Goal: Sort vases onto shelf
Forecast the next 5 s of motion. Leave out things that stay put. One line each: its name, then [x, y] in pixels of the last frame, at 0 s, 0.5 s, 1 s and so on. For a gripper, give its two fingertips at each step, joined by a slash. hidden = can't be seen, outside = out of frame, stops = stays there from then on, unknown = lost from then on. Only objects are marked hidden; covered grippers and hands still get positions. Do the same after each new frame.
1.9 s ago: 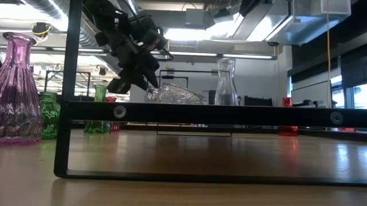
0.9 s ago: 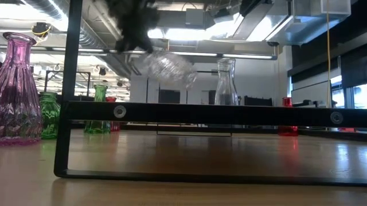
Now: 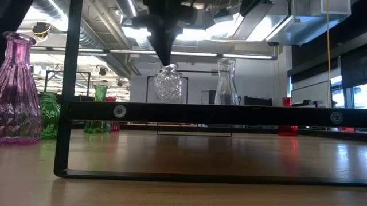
clear textured square vase: [169, 85] [169, 85] [169, 86] [168, 86] [168, 86] [167, 88] [152, 96] [108, 116] [98, 120] stops
tall tapered green vase: [98, 110] [98, 110] [98, 110] [98, 110] [98, 110] [98, 110] [96, 110] [83, 110] [80, 110] stops
robot's left gripper: [166, 65]/[166, 65] [168, 64]/[167, 65] [176, 63]/[175, 63] [175, 62]/[175, 62] [173, 62]/[173, 62] [173, 64]/[173, 64] [176, 65]/[176, 65] [162, 54]/[162, 54] [111, 55]/[111, 55] [109, 81]/[102, 79] [110, 96]/[95, 90]
robot's right gripper: [241, 13]/[243, 15] [241, 13]/[243, 15] [241, 13]/[243, 15] [241, 13]/[243, 15] [241, 13]/[243, 15] [241, 13]/[243, 15] [241, 13]/[243, 15] [241, 13]/[243, 15] [241, 13]/[242, 15] [237, 26]/[238, 28] [236, 27]/[237, 30]

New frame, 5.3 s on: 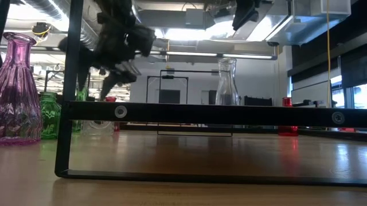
clear textured square vase: [97, 121] [110, 118] [131, 120] [130, 120] [130, 120] [130, 120] [131, 120] [133, 119] [135, 120] stops
robot's left gripper: [99, 99]/[80, 91] [116, 109]/[98, 108] [125, 104]/[112, 106] [123, 65]/[121, 64] [119, 88]/[119, 87] [130, 102]/[130, 105] [127, 112]/[125, 116] [126, 111]/[126, 119] [126, 101]/[125, 109] [119, 106]/[119, 114] [120, 106]/[121, 114]
robot's right gripper: [234, 25]/[235, 28] [233, 24]/[234, 27] [233, 26]/[234, 28] [213, 10]/[213, 14] [186, 18]/[188, 22] [200, 6]/[201, 10] [206, 6]/[207, 10] [210, 10]/[211, 14] stops

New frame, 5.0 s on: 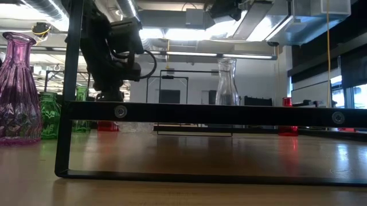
clear textured square vase: [136, 120] [138, 119] [140, 109] [141, 88] [139, 64] [151, 29] [160, 50] [166, 77] [170, 83] [173, 85] [173, 85]
robot's left gripper: [120, 106]/[121, 114] [122, 125]/[122, 128] [122, 121]/[122, 122] [133, 87]/[133, 87] [122, 65]/[123, 64] outside [145, 16]/[146, 14] [159, 52]/[162, 50] [162, 56]/[166, 52] [167, 53]/[170, 49] [165, 43]/[168, 39]

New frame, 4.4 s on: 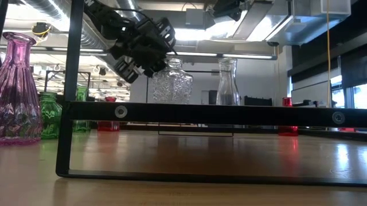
clear textured square vase: [173, 85] [173, 85] [174, 85] [175, 85] [179, 85] [186, 85] [187, 85] [187, 85] [188, 85] [192, 85] [192, 85]
robot's left gripper: [166, 54]/[170, 50] [166, 49]/[170, 44] [151, 51]/[155, 45] [156, 88]/[157, 87] [160, 89]/[160, 89] [169, 84]/[169, 84] [166, 84]/[166, 84] [172, 82]/[172, 82] [172, 81]/[172, 81] [177, 77]/[177, 77] [181, 73]/[181, 73]

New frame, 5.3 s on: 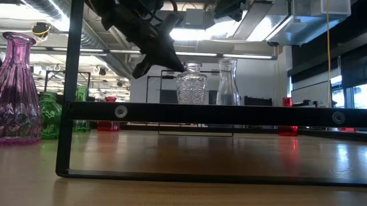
clear textured square vase: [192, 85] [194, 86] [197, 86] stops
tall tapered green vase: [80, 110] [80, 110] [80, 110] [80, 110] [80, 110] [80, 110] [80, 110] [80, 110] [78, 110] [78, 101] [87, 84]
robot's left gripper: [183, 71]/[183, 71] [175, 83]/[175, 83] [179, 92]/[179, 92] [183, 88]/[183, 88] [155, 62]/[155, 62] [105, 56]/[105, 56] [84, 73]/[89, 73] [78, 85]/[83, 84] [77, 90]/[82, 89] [76, 94]/[77, 94] [85, 70]/[85, 69]
robot's right gripper: [216, 10]/[216, 15] [216, 10]/[216, 15] [217, 11]/[217, 15] [217, 11]/[217, 15] [215, 10]/[215, 14] outside/[199, 3] outside/[196, 4] outside/[194, 2] stops

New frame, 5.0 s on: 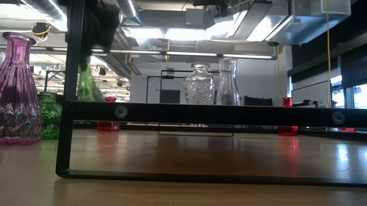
tall tapered green vase: [87, 84] [138, 30] [161, 25] [174, 23] [197, 5] [193, 14] [196, 13] [195, 13] [194, 13] [196, 16] [201, 18]
robot's left gripper: [85, 70]/[85, 69] [123, 20]/[123, 18] [144, 12]/[144, 10] [154, 10]/[155, 8] outside [177, 2]/outside [177, 1]/outside [177, 1]/outside [177, 2]/outside [174, 2]/outside outside
robot's right gripper: outside/[194, 1] outside/[191, 3] outside/[190, 2] outside outside/[183, 5] outside/[177, 1] outside outside outside outside [182, 4]/[182, 9]

